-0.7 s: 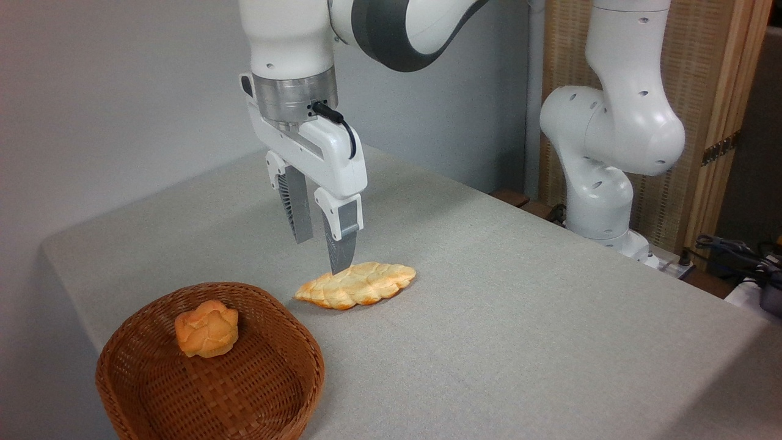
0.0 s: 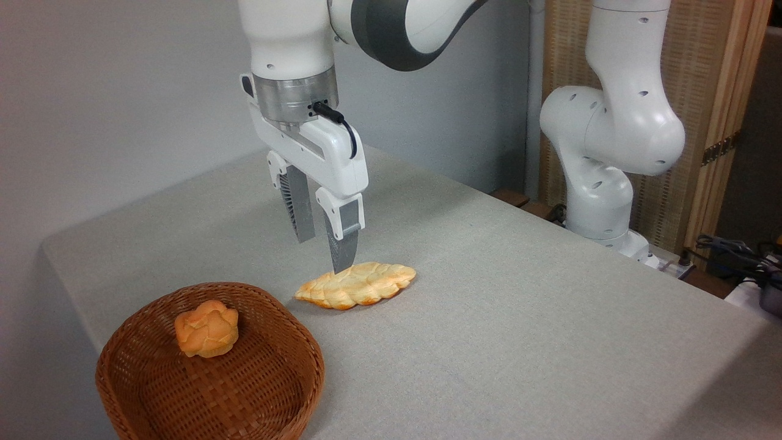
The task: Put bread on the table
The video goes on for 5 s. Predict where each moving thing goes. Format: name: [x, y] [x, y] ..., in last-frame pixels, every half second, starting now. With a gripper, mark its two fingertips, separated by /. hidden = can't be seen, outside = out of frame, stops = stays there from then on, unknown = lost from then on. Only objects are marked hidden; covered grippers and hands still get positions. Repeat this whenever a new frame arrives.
round orange bread roll: [207, 329] [207, 329] [207, 329] [207, 328] [207, 328] [207, 328] [206, 329] [239, 313] [281, 293] [364, 281] [369, 281]
robot gripper: [305, 240]/[341, 270] [250, 258]/[283, 294] [214, 276]/[244, 314] [210, 294]/[234, 330] [205, 312]/[224, 346] [205, 317]/[220, 345] [207, 321]/[216, 337] [239, 303]/[249, 316] [277, 280]/[292, 293] [358, 269]/[376, 284] [351, 263]/[385, 288]

